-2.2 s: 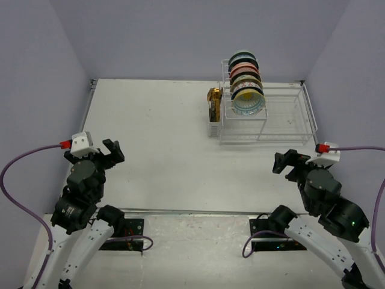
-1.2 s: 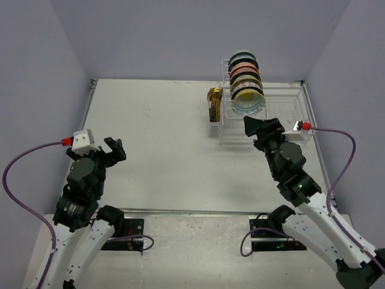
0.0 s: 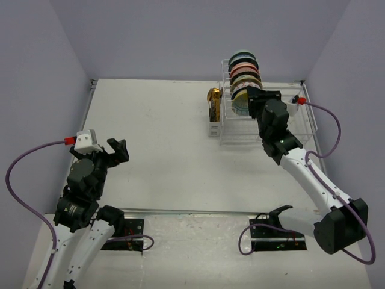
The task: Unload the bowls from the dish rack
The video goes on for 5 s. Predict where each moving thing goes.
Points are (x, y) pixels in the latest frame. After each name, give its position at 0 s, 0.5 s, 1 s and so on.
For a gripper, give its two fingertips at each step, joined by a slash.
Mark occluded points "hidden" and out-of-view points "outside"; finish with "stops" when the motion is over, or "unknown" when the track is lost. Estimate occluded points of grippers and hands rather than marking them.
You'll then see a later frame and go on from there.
yellow bowl with teal pattern: (248, 102) (248, 101) (248, 100) (250, 98) (251, 97) (252, 96) (245, 97) (218, 103) (190, 130) (174, 142) (171, 137)
robot's left gripper: (100, 144)/(124, 140) (100, 143)/(124, 139) (100, 143)/(124, 139) (100, 143)/(124, 139) (100, 143)/(124, 139) (100, 143)/(124, 139) (100, 143)/(124, 139) (111, 125)/(135, 125) (151, 122)/(169, 124) (153, 130)/(167, 132) (158, 134)/(159, 134)
robot's right gripper: (249, 87)/(249, 94) (250, 89)/(250, 91) (250, 91)/(250, 92) (251, 91)/(251, 92) (253, 90)/(253, 91) (255, 89)/(255, 90) (249, 92)/(249, 92) (211, 110)/(211, 110) (177, 164)/(177, 164) (175, 155)/(175, 155) (167, 152)/(167, 152)

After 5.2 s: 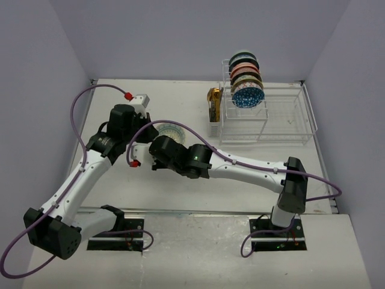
yellow bowl with teal pattern: (170, 135) (159, 127) (147, 119) (143, 119) stops
robot's left gripper: (157, 132)/(157, 132) (150, 136)/(150, 136) (135, 122)/(135, 122) (133, 118)/(133, 118) (127, 127)/(133, 121) (107, 117)/(122, 103) (96, 136)/(119, 129) (95, 144)/(119, 138) stops
robot's right gripper: (166, 151)/(166, 150) (165, 152)/(168, 138) (193, 136)/(216, 117) (222, 128)/(246, 118) (222, 130)/(245, 121) (244, 99)/(261, 107) (240, 86)/(243, 101) (248, 82)/(248, 91) (252, 81)/(251, 85) (251, 86)/(250, 87) (254, 83)/(254, 84)

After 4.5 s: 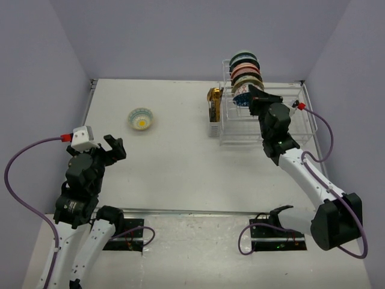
bowl with blue patterned interior: (248, 94) (251, 91) (248, 87) (203, 133) (183, 152) (180, 142) (175, 139) (144, 113) (136, 107) (137, 109) (139, 111)
robot's left gripper: (97, 145)/(120, 139) (96, 146)/(120, 140) (96, 146)/(120, 139) (101, 113)/(124, 110) (155, 129)/(170, 131) (161, 137)/(169, 138) (162, 135)/(163, 135) (132, 115)/(132, 115) (127, 112)/(127, 112) stops
robot's right gripper: (251, 86)/(250, 87) (254, 83)/(254, 84) (249, 76)/(249, 77) (187, 127)/(187, 126) (185, 169)/(185, 169) (179, 159)/(179, 158) (175, 158)/(175, 147) (189, 156)/(200, 132) (208, 168)/(223, 144) (207, 172)/(220, 147) (210, 176)/(222, 150)

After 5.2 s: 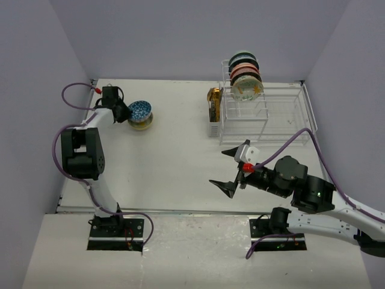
cream bowl with orange flowers: (247, 88) (247, 88) (247, 88) (247, 88) (247, 88) (247, 88) (246, 88) (246, 87) (250, 82) (253, 77) (243, 79)
robot's left gripper: (129, 116)/(130, 116) (128, 118)/(131, 116) (128, 119)/(130, 118) (124, 118)/(129, 114) (107, 117)/(127, 109) (108, 140)/(130, 137) (113, 143)/(134, 140) (114, 143)/(135, 140) (114, 143)/(135, 140) (114, 143)/(135, 140) (111, 143)/(132, 139)
robot's right gripper: (209, 179)/(220, 152) (209, 179)/(220, 153) (208, 180)/(219, 154) (207, 170)/(222, 147) (248, 100)/(264, 110) (248, 81)/(249, 98) (247, 74)/(246, 84) (249, 76)/(248, 78) (250, 76)/(250, 77) (260, 73)/(260, 73) (244, 77)/(244, 77)

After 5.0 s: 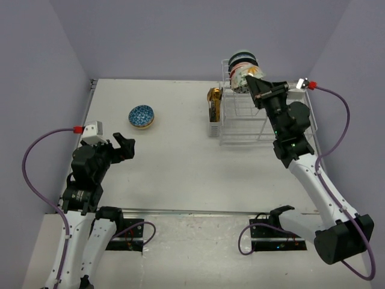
cream bowl with orange flowers: (247, 78) (186, 93) (169, 129) (182, 141) stops
robot's left gripper: (112, 143)/(133, 140) (88, 149)/(111, 138) (76, 159)/(97, 143) (76, 159)/(97, 143) (79, 156)/(100, 142) (83, 153)/(105, 140) (89, 151)/(111, 139) (90, 149)/(112, 139) stops
robot's right gripper: (247, 76)/(247, 77) (182, 101)/(183, 101) (164, 140)/(164, 140) (178, 151)/(178, 151) (172, 153)/(179, 139) (240, 73)/(259, 80) (247, 72)/(248, 91) (245, 69)/(243, 83) (247, 68)/(245, 75) (247, 71)/(247, 71) (249, 69)/(249, 70)

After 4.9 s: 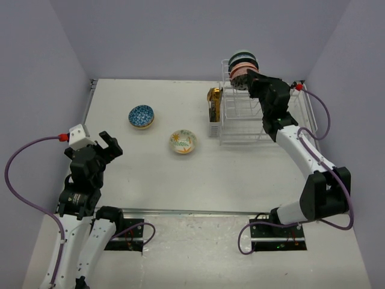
pink bowl with black floral interior: (245, 78) (245, 71) (245, 64) (213, 75) (187, 125) (183, 136) (184, 139) stops
robot's left gripper: (92, 149)/(115, 139) (92, 149)/(114, 139) (92, 149)/(114, 139) (85, 153)/(106, 140) (82, 153)/(104, 140) (82, 154)/(104, 140) (82, 154)/(104, 140) (82, 153)/(104, 140) (82, 154)/(104, 140) (84, 152)/(106, 140) (95, 149)/(117, 139)
robot's right gripper: (249, 70)/(249, 71) (250, 67)/(250, 68) (250, 61)/(250, 61) (192, 77)/(193, 77) (172, 141)/(172, 141) (180, 144)/(180, 144) (180, 147)/(180, 147) (179, 150)/(181, 147) (179, 151)/(182, 145) (184, 101)/(201, 91) (241, 68)/(247, 82)

